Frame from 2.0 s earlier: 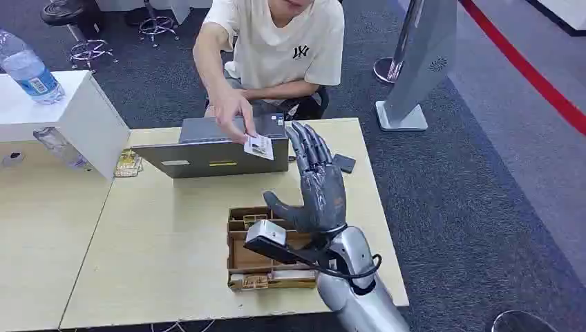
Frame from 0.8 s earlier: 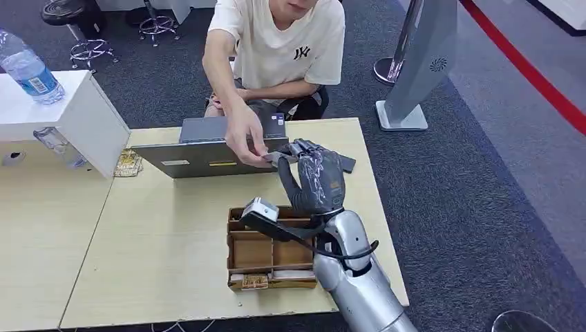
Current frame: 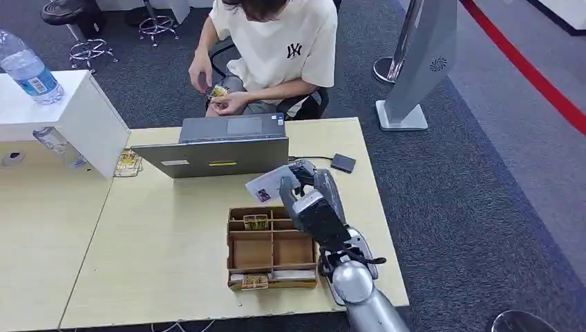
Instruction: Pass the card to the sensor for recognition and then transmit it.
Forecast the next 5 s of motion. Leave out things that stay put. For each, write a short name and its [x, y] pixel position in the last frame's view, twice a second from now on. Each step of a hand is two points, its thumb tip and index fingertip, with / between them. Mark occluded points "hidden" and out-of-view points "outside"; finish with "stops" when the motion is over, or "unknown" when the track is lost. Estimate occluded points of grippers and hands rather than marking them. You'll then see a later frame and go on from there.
white ID card: [272, 184] [311, 220] [357, 227] [367, 234] [370, 242] [361, 251] [352, 260] [348, 262] [346, 263] [341, 248] [332, 210]
gold patterned card: [218, 93] [220, 90] [204, 77] [228, 135] [251, 188] [271, 230] [291, 273] [295, 281] stops
robot hand: [285, 181]/[292, 168] [323, 215]/[330, 202] [363, 223]/[372, 213] [373, 229]/[380, 220] [376, 236]/[381, 226] [367, 244]/[371, 232] [359, 252]/[361, 237] [356, 253]/[357, 239] [354, 254]/[355, 240] [349, 240]/[351, 227] [340, 206]/[341, 193]
human hand on the left: [210, 84]/[202, 92] [219, 83]/[213, 90] [196, 70]/[195, 78] [217, 132]/[218, 132] [240, 187]/[244, 184] [265, 232]/[273, 233] [290, 278]/[301, 282] [285, 271]/[297, 276] [272, 252]/[285, 256] [275, 239]/[287, 242] [300, 235]/[310, 238]
human hand on the right: [212, 99]/[217, 111] [213, 96]/[214, 104] [215, 83]/[207, 89] [225, 100]/[220, 106] [232, 111]/[228, 116] outside outside outside outside [225, 113]/[224, 118] [226, 113]/[223, 118]

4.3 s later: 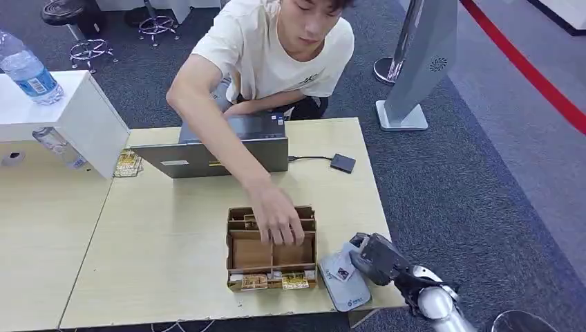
white ID card: [345, 263] [336, 225] [326, 187] [317, 149] [314, 141] [311, 133] [305, 118] [295, 96] [259, 81] [212, 79] hidden
gray card reader: [345, 281] [346, 274] [347, 268] [348, 261] [348, 265] [347, 268] [347, 270] [347, 270] [347, 270] hidden [347, 270]
robot hand: [353, 254]/[354, 240] [343, 220]/[345, 207] [334, 186]/[335, 173] [325, 151]/[326, 139] [320, 146]/[320, 134] [314, 141]/[314, 128] [308, 143]/[312, 120] [301, 156]/[316, 109] [288, 187]/[314, 120] [274, 235]/[297, 166] [274, 249]/[280, 205]
human hand on the left: [265, 240]/[278, 244] [290, 237]/[301, 240] [315, 233]/[324, 235] [340, 229]/[346, 231] [326, 192]/[332, 200] [313, 154]/[317, 168] [301, 121]/[304, 137] [292, 95]/[291, 106] [258, 77]/[252, 83] [216, 74]/[205, 78] [218, 76]/[204, 80]
human hand on the right: [225, 113]/[224, 118] [226, 113]/[224, 118] [226, 113]/[223, 118] [226, 113]/[223, 118] [227, 112]/[223, 118] [227, 112]/[223, 118] [227, 112]/[223, 117] [227, 112]/[223, 117] [219, 104]/[216, 110] [206, 87]/[202, 95] [203, 81]/[199, 89]

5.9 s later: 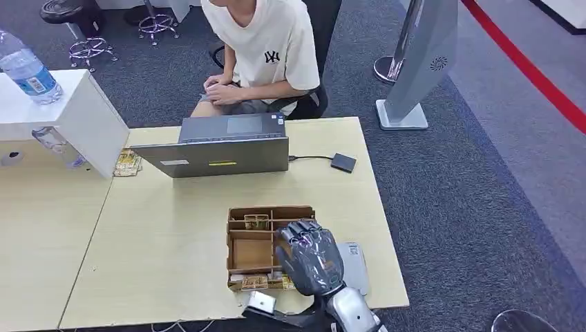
thin golden card: hidden hidden hidden [294, 230] [294, 230] [296, 233] [298, 235] [300, 222] [302, 195] [299, 174] [290, 140]
robot hand: [278, 249]/[281, 232] [279, 247]/[278, 233] [279, 244]/[279, 229] [279, 242]/[281, 225] [282, 241]/[285, 222] [288, 241]/[289, 224] [289, 239]/[291, 226] [296, 224]/[301, 212] [307, 198]/[314, 189] [301, 178]/[306, 168] [286, 146]/[289, 133]
human hand on the left: [219, 82]/[205, 86] [223, 79]/[212, 83] [220, 78]/[209, 83] [217, 77]/[206, 83] [217, 78]/[205, 83] [217, 79]/[205, 83] [218, 79]/[205, 84] [219, 80]/[206, 85] [219, 81]/[207, 87] [230, 90]/[222, 92] [257, 109]/[261, 101]

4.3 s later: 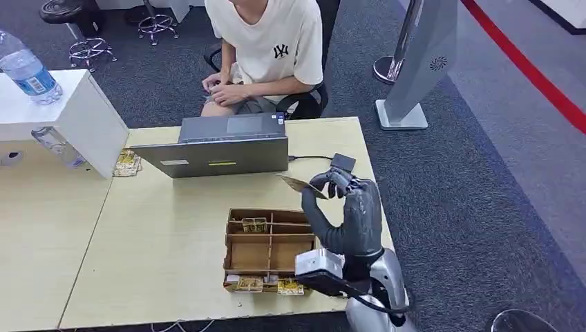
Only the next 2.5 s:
white ID card: [213, 90] [216, 90] [219, 91] [219, 90] [216, 83] [211, 78]
thin golden card: [303, 187] [294, 153] [285, 119] [271, 111] [223, 46] hidden
robot hand: [307, 191]/[313, 182] [292, 159]/[296, 147] [277, 127]/[279, 113] [267, 131]/[276, 104] [248, 156]/[287, 82] [215, 293]/[177, 277]
human hand on the left: [219, 83]/[206, 89] [246, 101]/[245, 98] [274, 120]/[284, 106] [274, 115]/[276, 100] [228, 62]/[229, 70] [218, 73]/[209, 76]
human hand on the right: [215, 88]/[211, 95] [217, 89]/[213, 96] [219, 89]/[214, 97] [220, 87]/[215, 94] [217, 78]/[212, 91] [212, 72]/[206, 85]

